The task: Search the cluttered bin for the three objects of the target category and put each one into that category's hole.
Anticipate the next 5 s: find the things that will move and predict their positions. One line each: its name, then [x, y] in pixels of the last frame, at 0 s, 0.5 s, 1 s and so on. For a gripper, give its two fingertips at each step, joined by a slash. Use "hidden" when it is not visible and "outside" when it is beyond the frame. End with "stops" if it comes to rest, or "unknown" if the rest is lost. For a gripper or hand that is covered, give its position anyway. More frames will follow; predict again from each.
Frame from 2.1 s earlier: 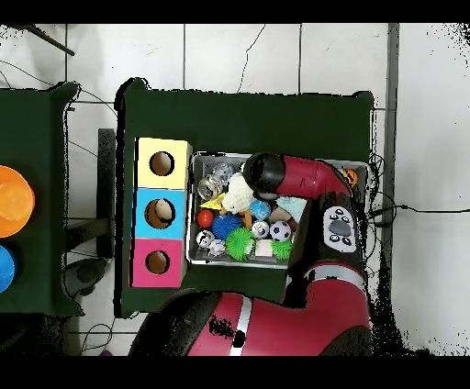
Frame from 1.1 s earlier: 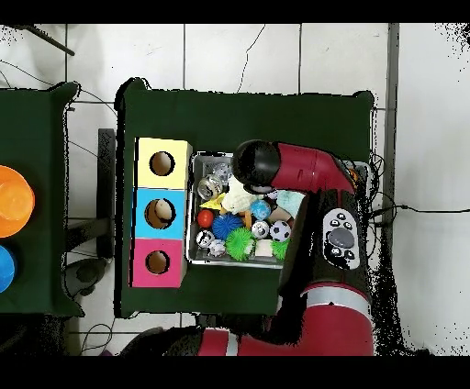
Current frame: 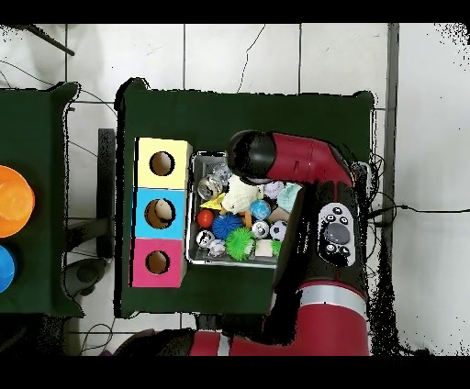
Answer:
gripper: [257, 156]/[272, 156] [257, 156]/[272, 156] [257, 161]/[272, 160] [256, 164]/[270, 164] [260, 167]/[274, 167] [271, 169]/[285, 169] [276, 168]/[290, 168] [275, 165]/[289, 165] [274, 164]/[288, 164] [276, 165]/[290, 165] [270, 173]/[284, 173]

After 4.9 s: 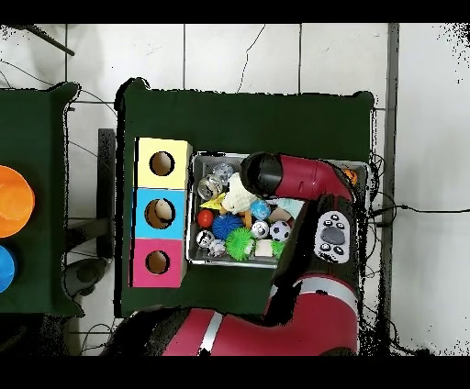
gripper: [273, 171]/[287, 171] [257, 181]/[270, 183] [253, 177]/[266, 180] [260, 175]/[273, 179] [265, 176]/[278, 180] [265, 175]/[278, 178] [265, 174]/[278, 177] [265, 174]/[278, 178] [268, 173]/[281, 177] [270, 165]/[284, 169] [271, 156]/[285, 160]

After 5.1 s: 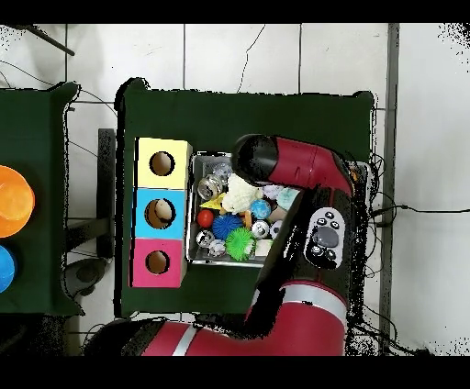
gripper: [271, 155]/[285, 159] [267, 151]/[281, 155] [262, 149]/[276, 152] [263, 146]/[277, 148] [262, 143]/[277, 144] [264, 137]/[279, 139] [278, 149]/[292, 150] [286, 156]/[300, 156] [284, 165]/[298, 163] [281, 177]/[295, 176] [275, 178]/[289, 176]

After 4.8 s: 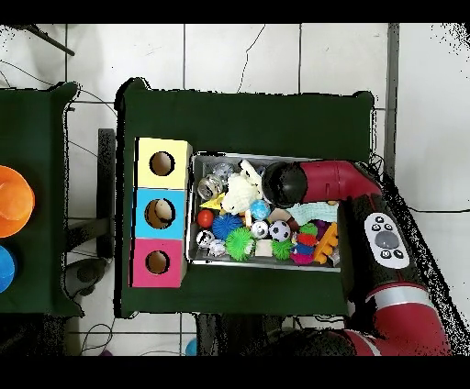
cream plush toy: [242, 189] [242, 189] [242, 189] [240, 189] [239, 189] [236, 189] [238, 189] [235, 189] [230, 191] stops
small blue toy: [267, 172] [265, 172] [266, 172] [264, 172] [261, 171] [259, 172] [261, 172] [256, 171] [243, 169] hidden hidden
gripper: [279, 178]/[292, 177] [275, 177]/[289, 175] [275, 175]/[288, 173] [271, 178]/[285, 176] [265, 179]/[279, 176] [261, 184]/[274, 181] [262, 184]/[276, 181] [260, 182]/[273, 180] [246, 180]/[260, 177] [226, 176]/[239, 169] [208, 178]/[220, 170]

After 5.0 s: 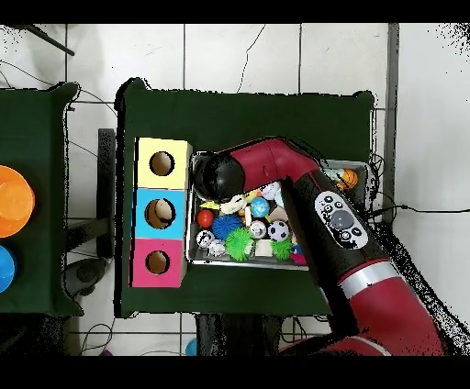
gripper: [207, 178]/[219, 170] [199, 173]/[211, 164] [200, 173]/[211, 162] [197, 155]/[207, 143] [192, 139]/[201, 127] [197, 131]/[206, 118] [202, 126]/[211, 112] [206, 124]/[213, 110] [209, 125]/[216, 111] [217, 124]/[224, 110] [221, 128]/[228, 115]

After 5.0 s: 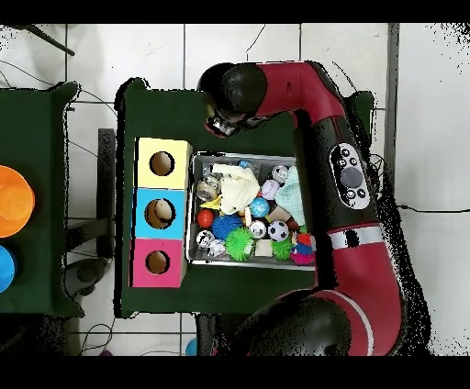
gripper: [221, 128]/[228, 115] [227, 125]/[234, 111] [235, 127]/[243, 114] [245, 135]/[252, 122] [262, 146]/[270, 133] [272, 153]/[279, 139] [254, 157]/[260, 143] [244, 169]/[249, 155] [241, 170]/[246, 155] [236, 164]/[241, 150] [235, 164]/[240, 149]

